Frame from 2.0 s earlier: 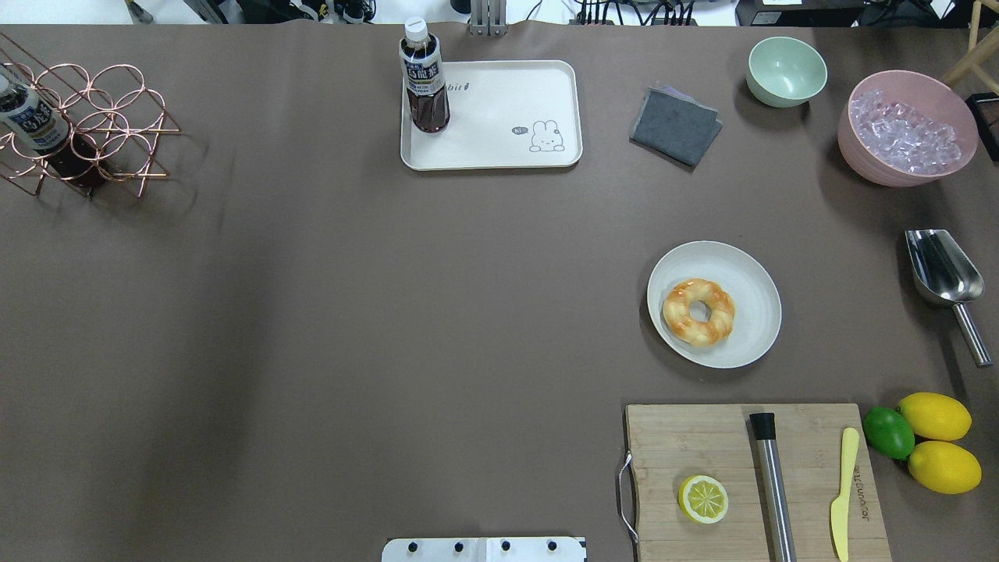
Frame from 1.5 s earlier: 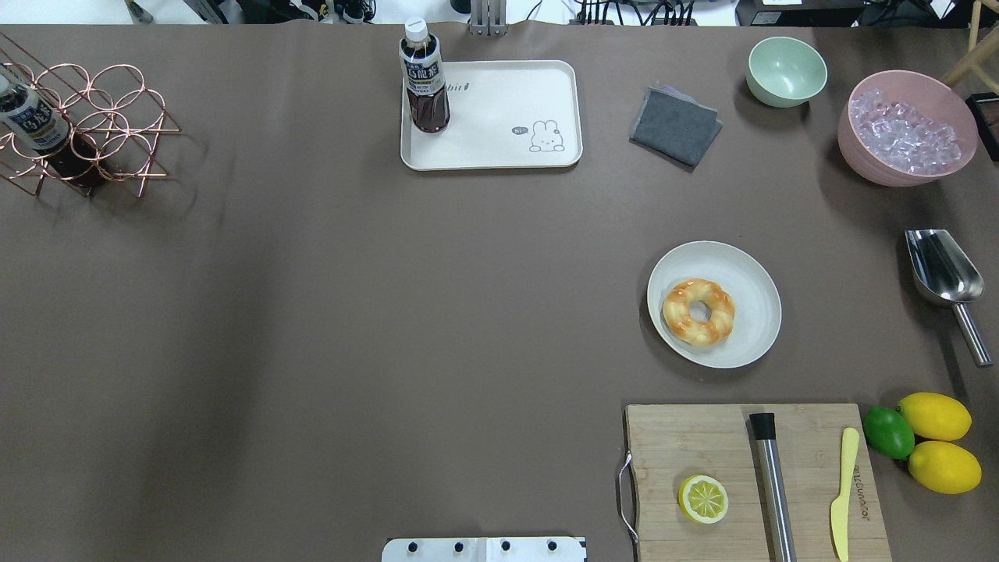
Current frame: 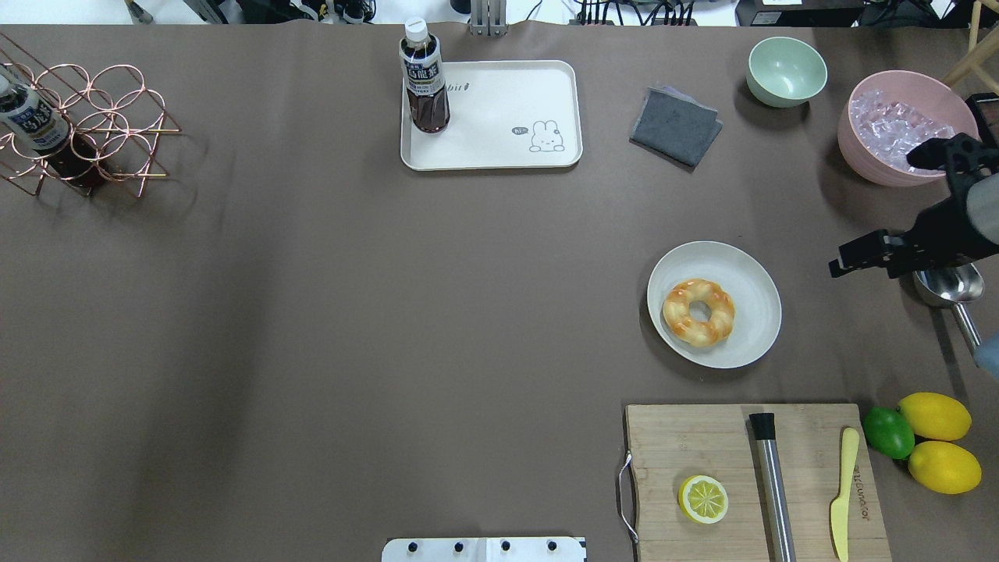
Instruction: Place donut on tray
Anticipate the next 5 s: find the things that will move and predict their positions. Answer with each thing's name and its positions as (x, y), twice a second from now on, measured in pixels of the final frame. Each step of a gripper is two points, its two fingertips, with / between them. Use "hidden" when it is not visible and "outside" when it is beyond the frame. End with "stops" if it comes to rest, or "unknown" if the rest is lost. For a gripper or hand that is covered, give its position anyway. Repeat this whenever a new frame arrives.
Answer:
white round plate: (713, 304) (713, 304) (713, 304) (713, 304) (710, 309) (649, 268) (600, 188) (554, 129) (533, 115) (519, 111) (510, 111)
golden glazed donut: (698, 312) (698, 312) (698, 312) (698, 312) (695, 318) (633, 277) (584, 197) (539, 138) (518, 122) (504, 117) (496, 113)
robot gripper: (830, 270)/(890, 272) (773, 291)/(830, 295) (755, 301)/(803, 305) (756, 306)/(792, 309) (766, 308)/(774, 309) (708, 271)/(716, 272) (658, 199)/(666, 200) (609, 141)/(617, 144) (581, 122)/(596, 127) (560, 112)/(583, 119) (541, 102)/(578, 113)

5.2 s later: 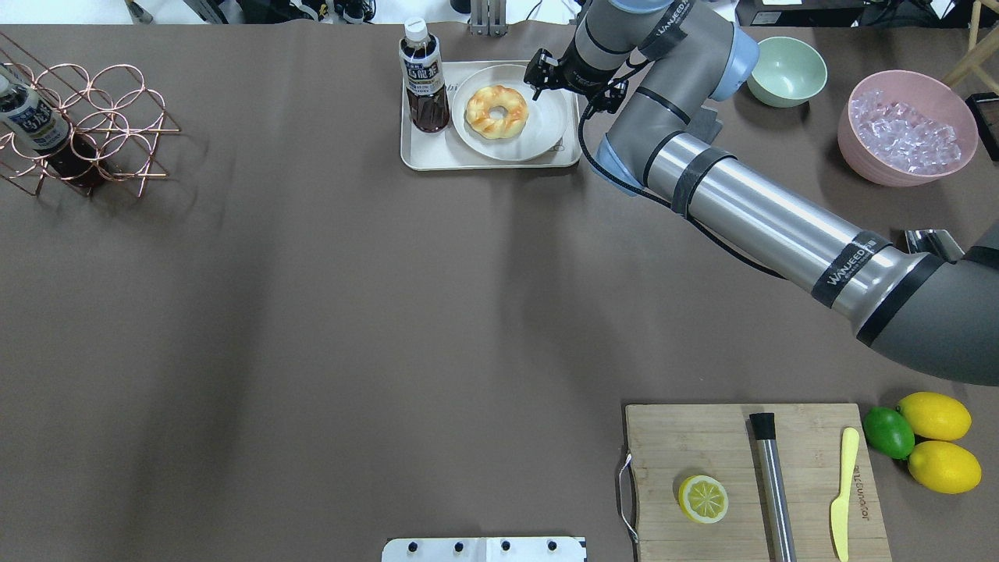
robot gripper: (534, 97)/(582, 112) (547, 85)/(598, 104) (634, 102)/(691, 118) (723, 120)/(785, 134) outside outside outside outside outside outside outside

